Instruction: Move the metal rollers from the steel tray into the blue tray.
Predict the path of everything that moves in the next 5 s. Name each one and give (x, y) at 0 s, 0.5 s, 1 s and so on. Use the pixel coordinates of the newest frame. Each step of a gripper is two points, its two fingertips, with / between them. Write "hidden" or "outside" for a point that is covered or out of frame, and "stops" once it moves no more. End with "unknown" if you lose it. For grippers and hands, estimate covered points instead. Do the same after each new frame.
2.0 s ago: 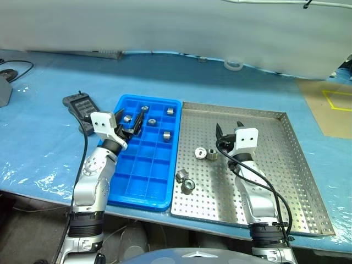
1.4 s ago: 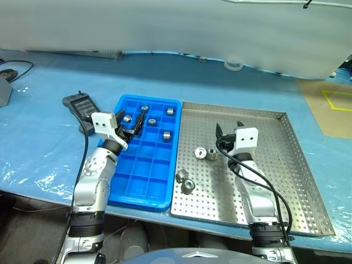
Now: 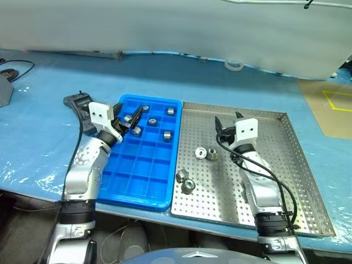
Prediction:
metal roller with bright face: (201, 153) (199, 152) (198, 151) (196, 151) (191, 150) (187, 148) (187, 141) (192, 129) (195, 145) (196, 144) (197, 144)
metal roller: (212, 155) (210, 154) (209, 153) (206, 152) (201, 150) (196, 149) (197, 142) (203, 129) (207, 148) (208, 147) (210, 147)
metal roller: hidden hidden (247, 180) (245, 179) (240, 175) (236, 173) (235, 173) (237, 174) (243, 176) stops
metal roller: hidden hidden (252, 191) (250, 190) (245, 186) (241, 183) (240, 183) (241, 185) (249, 186) stops
left gripper: (123, 103)/(142, 106) (156, 118)/(168, 129) (189, 133)/(193, 151) (201, 141)/(204, 159) (199, 145)/(201, 162) (193, 144)/(193, 158) (194, 139)/(193, 149) (202, 125)/(202, 137) (207, 144)/(206, 156) stops
right gripper: (216, 116)/(237, 112) (217, 133)/(235, 124) (219, 151)/(233, 137) (231, 152)/(247, 139) (239, 151)/(258, 138) (240, 147)/(259, 135) (234, 144)/(252, 130) (219, 141)/(234, 122) (210, 143)/(219, 122) (214, 155)/(223, 134) (204, 155)/(209, 136)

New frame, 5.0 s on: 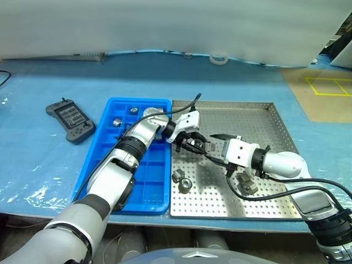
metal roller with bright face: (197, 144) (195, 144) (195, 144) (173, 139) (146, 132) (117, 140) (115, 141) (114, 141) (112, 145) (112, 147) hidden
metal roller: (210, 147) (207, 148) (207, 148) (207, 138) (205, 126) (201, 116) (199, 117) (196, 118) (195, 118) (186, 118) (187, 116)
metal roller: (245, 177) (245, 177) (245, 177) (246, 178) (249, 179) (252, 182) stops
metal roller: (250, 188) (250, 188) (250, 188) (251, 189) (253, 190) (257, 193) (256, 194) stops
left gripper: (208, 142)/(207, 153) (205, 142)/(203, 153) (205, 142)/(203, 153) (183, 135)/(183, 146) (155, 126)/(158, 138) (125, 131)/(130, 142) (121, 131)/(128, 141) (118, 131)/(125, 141) (128, 119)/(138, 131) (177, 109)/(184, 116) (190, 112)/(198, 117)
right gripper: (204, 155)/(209, 136) (206, 152)/(208, 145) (206, 152)/(208, 145) (205, 142)/(209, 135) (203, 130)/(209, 125) (199, 119)/(206, 115) (196, 120)/(203, 116) (194, 122)/(200, 117) (193, 121)/(200, 117) (184, 121)/(190, 116) (189, 123)/(195, 114)

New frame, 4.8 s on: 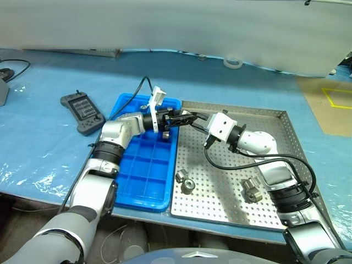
metal roller: (186, 116) (188, 117) (188, 128) (188, 140) (186, 147) (182, 146) (182, 146) (181, 146) (181, 145) (173, 123) (136, 126)
metal roller: (254, 195) (254, 195) (255, 195) (255, 196) (254, 194) (251, 191) (253, 191) (251, 190) (249, 189) (251, 190) (259, 197)
left gripper: (188, 112)/(197, 117) (193, 113)/(200, 117) (188, 119)/(194, 125) (183, 125)/(188, 134) (187, 130)/(191, 141) (199, 135)/(201, 145) (188, 140)/(188, 149) (184, 141)/(184, 151) (184, 140)/(184, 149) (177, 119)/(179, 128) (138, 122)/(141, 130)
right gripper: (188, 123)/(194, 113) (191, 123)/(196, 114) (192, 130)/(198, 119) (193, 137)/(200, 123) (199, 142)/(207, 128) (209, 146)/(218, 134) (208, 150)/(218, 139) (208, 148)/(219, 138) (207, 146)/(218, 135) (195, 137)/(203, 123) (175, 144)/(178, 126)

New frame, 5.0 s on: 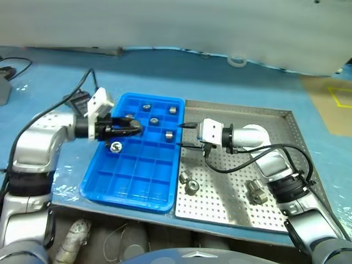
metal roller with bright face: (116, 147) (134, 139) (135, 136) (125, 140) hidden (94, 158) (68, 180) (66, 183) (64, 185) (63, 187) (61, 189)
metal roller: (136, 126) (112, 166) (116, 164) (109, 173) hidden (85, 198) hidden hidden hidden hidden hidden
metal roller: (255, 186) hidden hidden hidden (249, 183) (234, 169) (213, 158) (210, 157) (209, 158) (210, 160) hidden
metal roller: (259, 197) hidden hidden hidden (252, 194) (238, 180) (218, 167) (215, 166) (215, 166) (215, 167) (214, 161)
left gripper: (138, 122)/(141, 130) (113, 161)/(119, 169) (114, 156)/(123, 166) (150, 133)/(155, 146) (188, 122)/(189, 138) (234, 148)/(229, 166) (227, 162)/(223, 173) (220, 157)/(216, 167) (218, 158)/(213, 167) (220, 162)/(214, 171) (218, 156)/(212, 165)
right gripper: (175, 144)/(178, 126) (160, 150)/(161, 131) (161, 147)/(161, 129) (191, 127)/(198, 112) (221, 118)/(234, 106) (246, 146)/(264, 136) (253, 151)/(273, 142) (252, 155)/(272, 146) (252, 159)/(271, 150) (253, 161)/(272, 153) (249, 158)/(268, 149)

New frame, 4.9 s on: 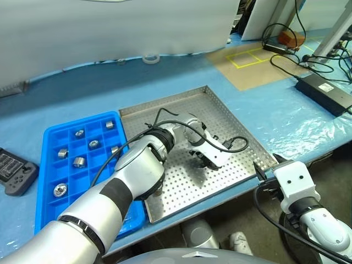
metal roller with bright face: (60, 190) (66, 184) (70, 181) hidden hidden hidden hidden hidden hidden hidden hidden
metal roller: hidden hidden (201, 130) (193, 129) (193, 129) (194, 130) (194, 132) (195, 134) (195, 136) (196, 134) (197, 133)
metal roller: (213, 164) (215, 145) (210, 132) (202, 130) (202, 130) (201, 130) (202, 133) (203, 135) (203, 137) (205, 135) (207, 134)
left gripper: (218, 160)/(212, 169) (216, 140)/(211, 150) (209, 127)/(205, 138) (201, 124)/(198, 137) (201, 124)/(198, 137) (202, 124)/(199, 138) (202, 127)/(199, 140) (203, 129)/(199, 143) (203, 130)/(199, 144) (204, 129)/(200, 143) (205, 128)/(200, 141)
right gripper: (253, 161)/(273, 153) (235, 145)/(250, 133) (214, 137)/(223, 121) (200, 138)/(204, 123) (204, 135)/(206, 124) (208, 129)/(211, 121) (206, 135)/(210, 120) (204, 141)/(209, 119) (203, 145)/(209, 121) (205, 142)/(210, 124) (206, 139)/(210, 128)

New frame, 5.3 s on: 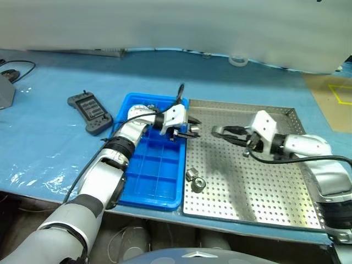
metal roller with bright face: hidden hidden (120, 145) (122, 143) (122, 143) (122, 143) (122, 143) (129, 140) (139, 136) (135, 137) (133, 137)
metal roller: hidden hidden (108, 184) (109, 181) (108, 179) (108, 178) (109, 175) (114, 173) (124, 169) (120, 169) (118, 167)
metal roller: (194, 129) (177, 128) (151, 137) (138, 158) (126, 157) (131, 163) (131, 160) (137, 161) (146, 155) (145, 155) (142, 156)
metal roller: (218, 131) (226, 132) (214, 138) (210, 138) (207, 140) (207, 141) (199, 142) (175, 140) (168, 144) (168, 142) (162, 144)
left gripper: (202, 123)/(199, 136) (183, 121)/(182, 134) (157, 129)/(158, 143) (144, 150)/(147, 164) (130, 149)/(135, 161) (134, 152)/(140, 168) (128, 136)/(132, 150) (122, 140)/(130, 155) (124, 144)/(135, 160) (130, 140)/(139, 155) (140, 134)/(145, 151)
right gripper: (216, 135)/(221, 128) (225, 135)/(230, 128) (213, 141)/(218, 134) (209, 142)/(214, 135) (206, 143)/(211, 136) (206, 145)/(211, 139) (199, 146)/(203, 138) (176, 144)/(178, 135) (170, 147)/(172, 139) (174, 145)/(177, 136) (194, 144)/(196, 131)

